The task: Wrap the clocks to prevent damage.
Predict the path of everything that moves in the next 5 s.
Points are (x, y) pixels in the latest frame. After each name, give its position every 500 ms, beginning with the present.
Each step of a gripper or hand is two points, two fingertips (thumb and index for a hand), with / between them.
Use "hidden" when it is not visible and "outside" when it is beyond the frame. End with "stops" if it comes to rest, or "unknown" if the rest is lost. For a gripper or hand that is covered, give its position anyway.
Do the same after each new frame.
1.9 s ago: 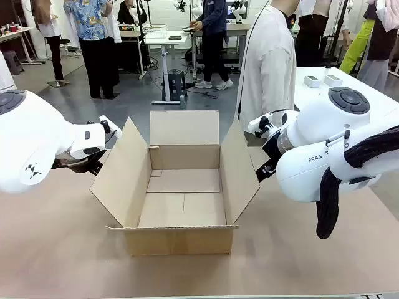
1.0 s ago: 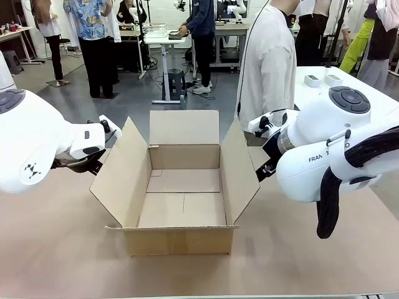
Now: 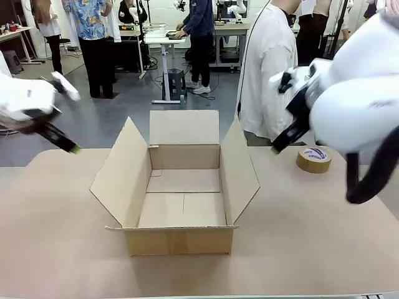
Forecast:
small white clock: hidden (312, 81) (312, 81) hidden (314, 81) (315, 81) hidden hidden (343, 101) stops
small white clock: hidden (333, 80) (333, 80) hidden (333, 80) (334, 81) hidden hidden hidden hidden (358, 101)
hand on the left: outside (307, 143)/(309, 148) (352, 93)/(356, 95) outside (346, 79)/(352, 79) (349, 85)/(354, 85) (369, 92)/(373, 96) (370, 100)/(372, 105) (380, 107)/(382, 112) (393, 112)/(395, 116) (398, 106)/(398, 110)
hand on the right: outside outside (307, 77)/(318, 71) outside (311, 77)/(320, 77) (311, 77)/(320, 77) outside outside (342, 87)/(350, 87) outside (355, 80)/(365, 80)
robot's left gripper: (76, 151)/(57, 134) (8, 121)/outside (9, 123)/outside (32, 125)/(36, 102) outside/(1, 88) outside/(4, 78) outside/(3, 81) outside/(4, 85) outside outside outside
robot's right gripper: (298, 134)/(276, 150) (346, 87)/(319, 107) (345, 88)/(319, 108) (330, 84)/(323, 99) (377, 71)/(373, 85) (388, 74)/(389, 88) (391, 77)/(392, 92) (390, 80)/(389, 91) (388, 84)/(388, 91) (386, 90)/(386, 91) (375, 87)/(375, 87)

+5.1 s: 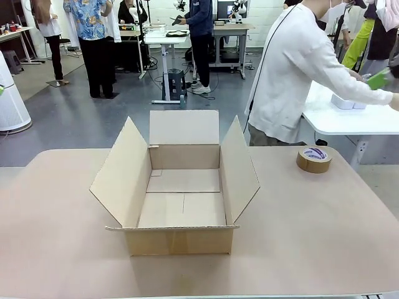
bubble wrap sheet: (349, 103) (343, 100) (341, 100) (339, 100) (337, 100) (336, 100) (334, 100) hidden hidden hidden hidden
hand on the left: (398, 102)/(398, 107) (375, 99)/(383, 105) (370, 98)/(378, 103) (365, 98)/(373, 102) (360, 97)/(369, 100) (355, 96)/(364, 99) (350, 95)/(359, 97) outside outside outside outside
hand on the right: (355, 80)/(365, 80) (327, 81)/(336, 78) outside outside outside outside outside outside outside outside (330, 87)/(337, 84)
robot's left gripper: (3, 92)/(3, 92) (67, 93)/(67, 92) (78, 97)/(78, 97) (78, 97)/(78, 97) (86, 104)/(86, 104) (92, 115)/(92, 115) (120, 141)/(120, 141) (123, 158)/(123, 158) (121, 165)/(121, 165) (119, 169)/(119, 169) (118, 178)/(118, 178)
robot's right gripper: (363, 86)/(363, 86) (267, 114)/(267, 114) (260, 123)/(259, 123) (259, 123)/(259, 123) (256, 124)/(256, 124) (236, 135)/(236, 135) (235, 157)/(235, 157) (241, 160)/(241, 159) (250, 169)/(250, 169) (253, 179)/(253, 179) (257, 183)/(257, 183)

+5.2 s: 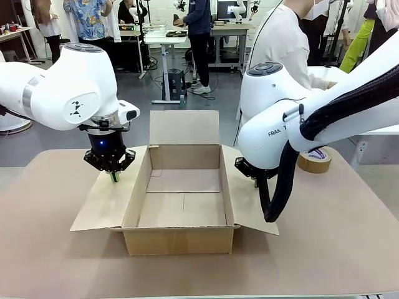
small white clock: hidden hidden hidden hidden hidden hidden hidden hidden hidden (233, 105) (205, 87)
small white clock: hidden hidden hidden hidden hidden hidden hidden hidden hidden (237, 95) (209, 71)
bubble wrap sheet: hidden hidden hidden hidden hidden hidden hidden hidden hidden (235, 100) (207, 79)
hand on the left: outside outside outside outside outside outside outside outside outside (226, 90)/(232, 91) (191, 75)/(196, 74)
hand on the right: (330, 87)/(337, 84) outside outside outside outside outside outside outside outside outside (227, 81)/(221, 86)

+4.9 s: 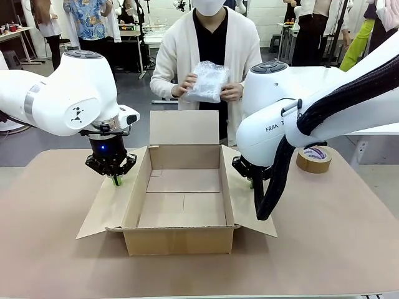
small white clock: (204, 90) (208, 77) (187, 113) (180, 162) (182, 179) stops
small white clock: (209, 75) (208, 55) (186, 103) (180, 179) (181, 200) stops
bubble wrap sheet: (207, 82) (208, 65) (186, 112) (180, 178) (180, 195) stops
hand on the left: (192, 77)/(197, 76) (188, 66)/(194, 64) (159, 95)/(158, 108) (165, 165)/(151, 176) (163, 154)/(161, 168) (150, 140)/(148, 149) outside outside outside outside outside
hand on the right: (227, 85)/(221, 88) (225, 66)/(220, 77) (217, 97)/(220, 119) (194, 158)/(211, 177) (198, 138)/(201, 155) (220, 139)/(223, 148) outside outside (221, 140)/(224, 146) (220, 131)/(220, 137) (209, 134)/(211, 142)
robot's left gripper: (118, 183)/(118, 183) (118, 183)/(118, 183) (118, 183)/(118, 183) (118, 183)/(118, 183) (118, 183)/(118, 183) (118, 183)/(118, 183) (118, 183)/(117, 183) (118, 183)/(117, 183) (103, 165)/(103, 165) (45, 140)/(45, 140) (42, 142)/(42, 142)
robot's right gripper: (254, 185)/(253, 185) (254, 185)/(253, 185) (254, 185)/(253, 185) (254, 185)/(253, 185) (254, 185)/(253, 185) (254, 185)/(254, 185) (254, 185)/(254, 185) (254, 185)/(254, 185) (264, 164)/(264, 164) (335, 149)/(335, 149) (358, 152)/(358, 152)

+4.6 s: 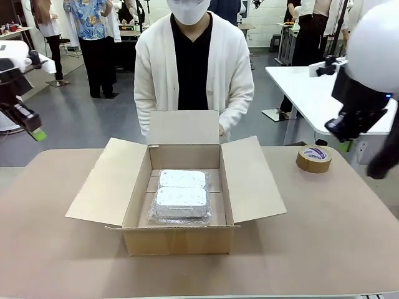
cardboard box: (179, 187) (179, 190) (178, 194) stops
hand on the left: outside outside (160, 108)/(166, 105) (156, 153)/(151, 161) (154, 205)/(136, 228) (175, 167)/(156, 188) (175, 173)/(156, 190) (174, 175)/(156, 191) (173, 177)/(157, 192) stops
hand on the right: (219, 129)/(219, 135) (206, 135)/(209, 144) (193, 141)/(199, 152) (188, 145)/(196, 157) (190, 146)/(198, 158) (190, 146)/(198, 158) (209, 124)/(205, 130) outside outside outside outside
robot's left gripper: (40, 138)/(40, 138) (42, 144)/(42, 144) (32, 148)/(32, 148) (27, 150)/(27, 150) stops
robot's right gripper: (347, 149)/(347, 149) (358, 153)/(357, 154) (364, 165)/(364, 165) (367, 165)/(367, 165) (367, 165)/(367, 165) (367, 165)/(367, 165) (367, 165)/(367, 165) (367, 165)/(367, 165) (359, 164)/(359, 164) (311, 173)/(311, 173) (303, 178)/(303, 178)

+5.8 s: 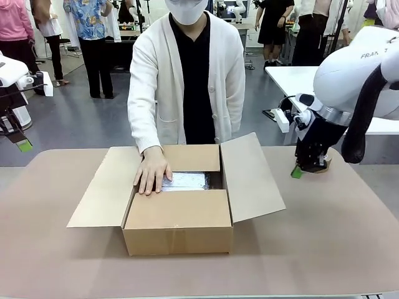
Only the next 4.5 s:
cardboard box: (178, 196) (178, 196) (178, 196) (178, 196) (176, 194) (171, 193) (161, 195) (157, 200) stops
hand on the left: (171, 180)/(158, 192) (171, 180)/(158, 192) (171, 181)/(158, 192) (171, 181)/(158, 192) (171, 181)/(158, 192) (171, 181)/(158, 192) (171, 180)/(158, 192) (171, 180)/(158, 192) (172, 179)/(159, 193) (167, 140)/(161, 149)
robot's right gripper: (296, 176)/(296, 177) (270, 182)/(270, 182) (263, 183)/(263, 183) (255, 183)/(255, 183) (240, 181)/(240, 181) (235, 178)/(235, 178) (219, 176)/(219, 176) (215, 180)/(215, 181) (210, 180)/(210, 181) (210, 180)/(210, 180)

